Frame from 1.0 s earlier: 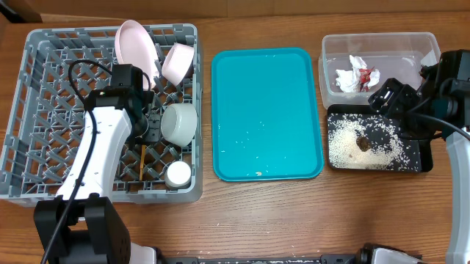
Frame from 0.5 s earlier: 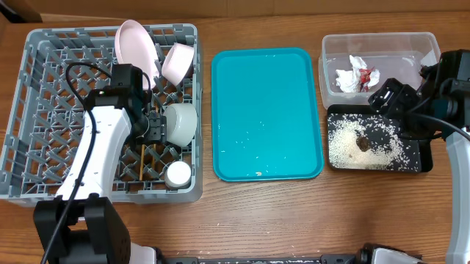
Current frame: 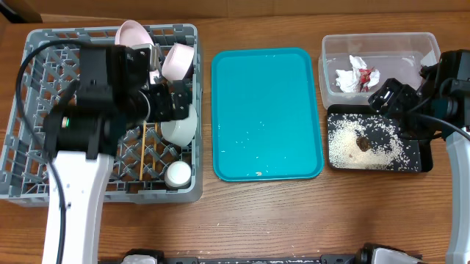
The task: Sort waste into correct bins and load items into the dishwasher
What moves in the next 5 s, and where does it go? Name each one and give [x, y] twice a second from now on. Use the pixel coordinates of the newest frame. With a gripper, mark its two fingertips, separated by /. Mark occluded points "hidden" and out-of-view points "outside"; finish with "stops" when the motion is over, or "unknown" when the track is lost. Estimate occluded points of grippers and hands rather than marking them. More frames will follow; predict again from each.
robot's left gripper: [151, 97]/[191, 94] [164, 100]/[202, 94] [165, 100]/[203, 94] [165, 100]/[203, 94] [165, 100]/[203, 94] [165, 100]/[203, 94] [165, 100]/[203, 94] [144, 108]/[186, 102] [105, 137]/[151, 130] [111, 153]/[154, 149] [123, 154]/[163, 152]
robot's right gripper: [370, 100]/[403, 123] [370, 100]/[403, 123] [379, 112]/[419, 127] [363, 138]/[400, 145] [346, 146]/[380, 149] stops

